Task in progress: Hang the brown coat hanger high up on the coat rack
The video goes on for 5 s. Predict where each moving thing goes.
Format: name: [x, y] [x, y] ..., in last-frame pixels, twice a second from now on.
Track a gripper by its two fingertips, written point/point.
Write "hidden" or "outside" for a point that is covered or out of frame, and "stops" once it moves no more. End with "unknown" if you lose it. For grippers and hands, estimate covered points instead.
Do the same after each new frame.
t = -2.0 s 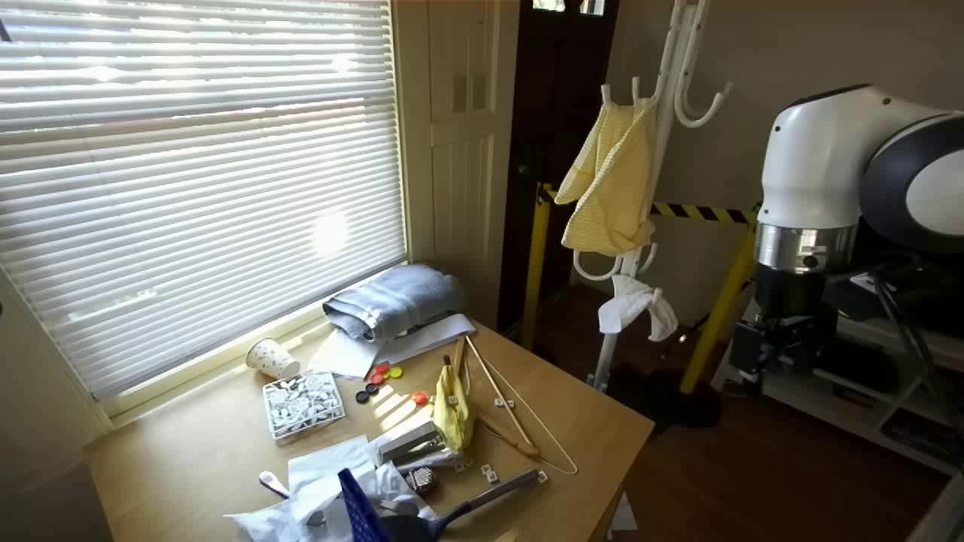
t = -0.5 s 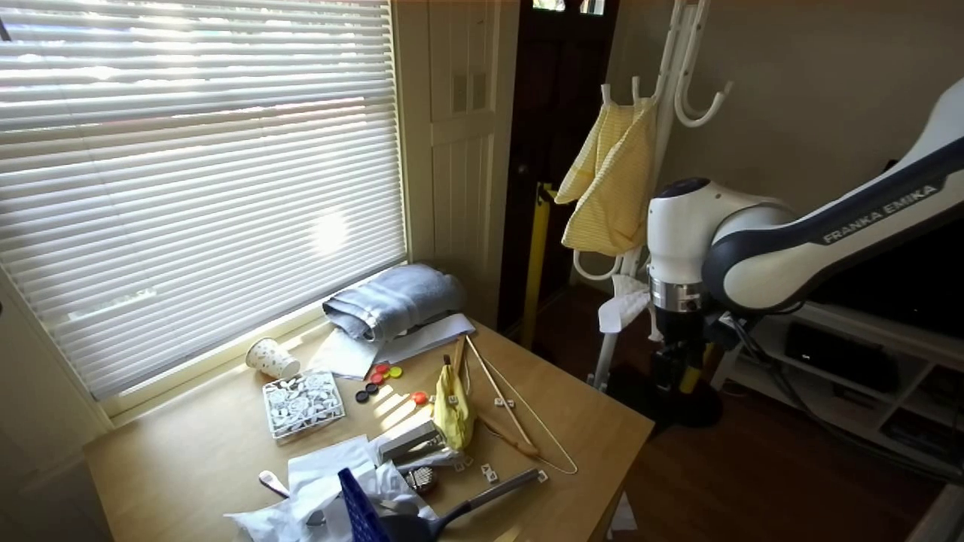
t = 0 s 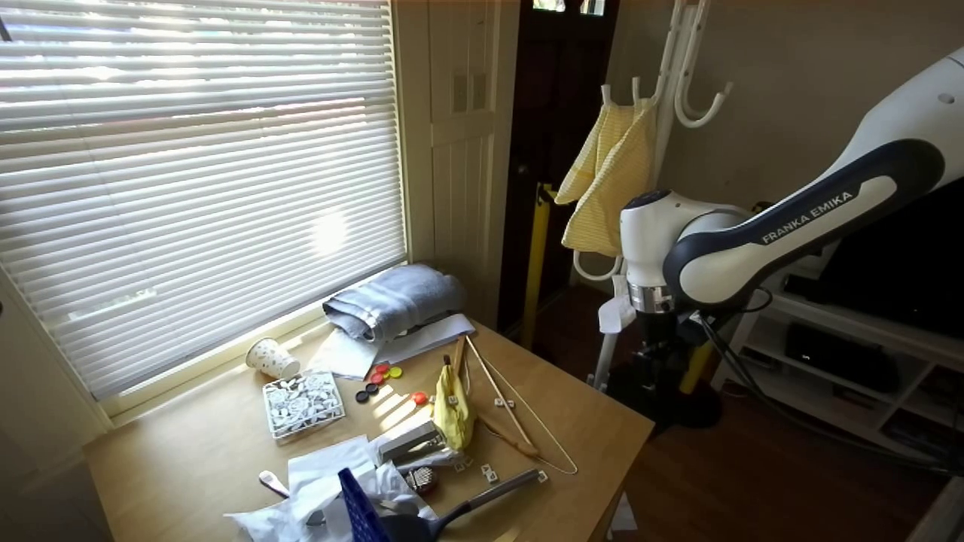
gripper: [680, 368]/[654, 393] [645, 366]/[620, 392] [585, 382]/[560, 411] [581, 379]/[556, 407] [555, 394]/[533, 417] [541, 417]/[523, 443] [535, 419]/[517, 446] [521, 422]/[502, 448] [509, 418]/[490, 444] [504, 417]/[485, 443] [497, 410]/[478, 436]

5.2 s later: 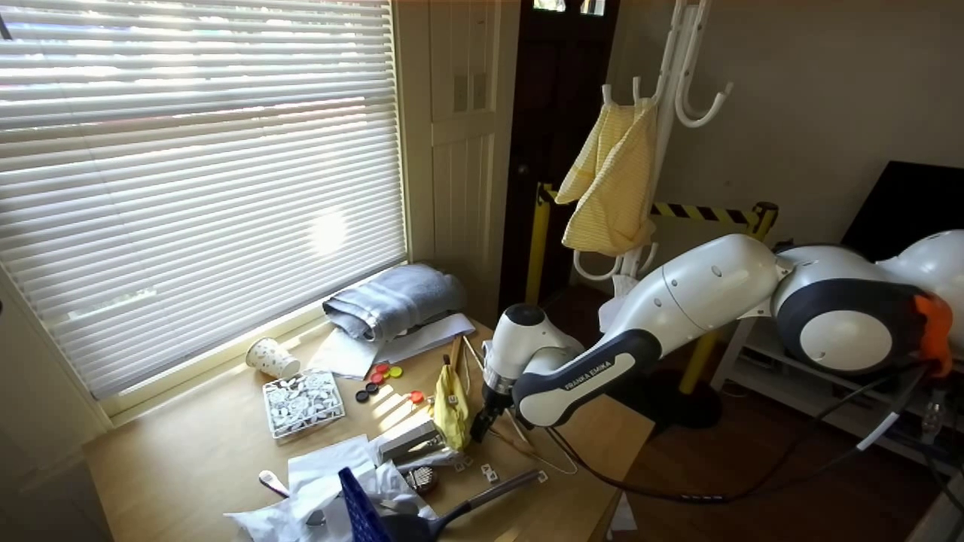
brown wooden coat hanger: [484, 397] [483, 397] [481, 397] [477, 396] [467, 386] [460, 377] [438, 379] [413, 366] [428, 312] [443, 258] [470, 206]
gripper: [498, 413]/[479, 438] [498, 414]/[480, 436] [492, 418]/[485, 427] [491, 420]/[486, 425] [478, 409]/[473, 415] [485, 375]/[479, 381] [461, 409]/[456, 417] [446, 401]/[442, 409] [463, 337]/[458, 345] [466, 302]/[459, 309] [488, 264]/[480, 270]

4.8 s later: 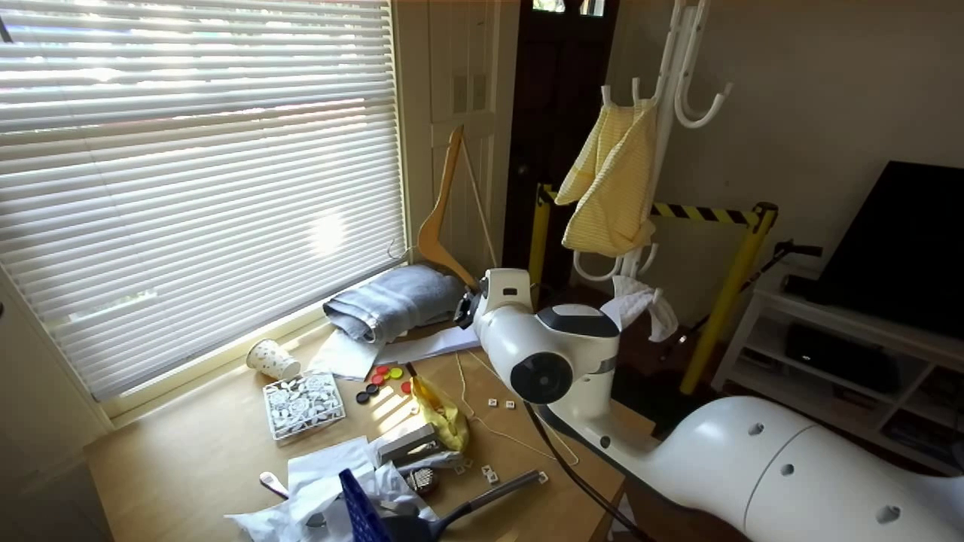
brown wooden coat hanger: [456, 223] [490, 189] [521, 182] [550, 166] [573, 135] [649, 18] [731, 3] [802, 1] [836, 3] hidden hidden
gripper: [475, 281]/[468, 288] [499, 259]/[490, 265] [526, 253]/[516, 257] [546, 233]/[535, 236] [554, 208]/[543, 210] [611, 96]/[597, 95] [687, 28]/[675, 21] [758, 1]/outside [742, 19]/[736, 6] outside [747, 2]/outside

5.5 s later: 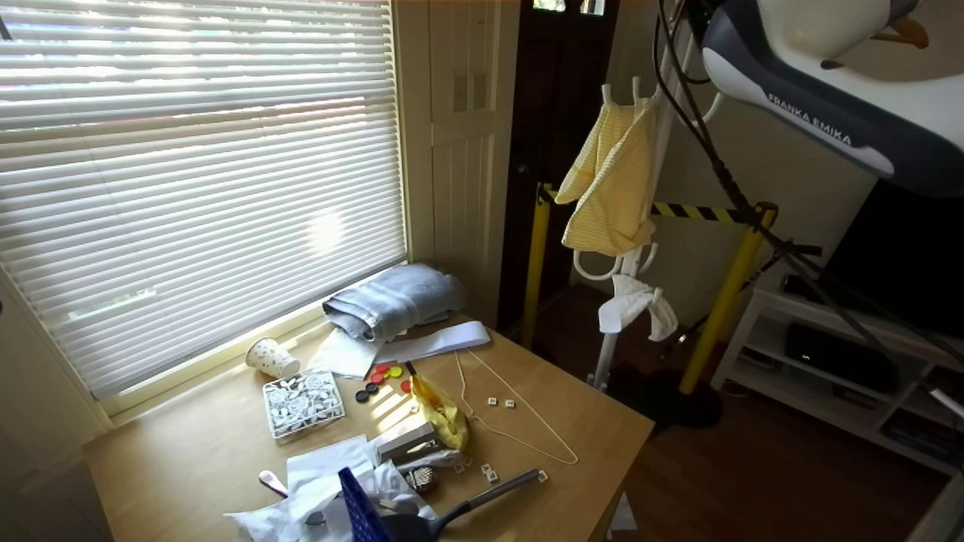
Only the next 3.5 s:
brown wooden coat hanger: [813, 6] hidden hidden hidden [776, 0] [767, 1] [733, 24] [663, 89]

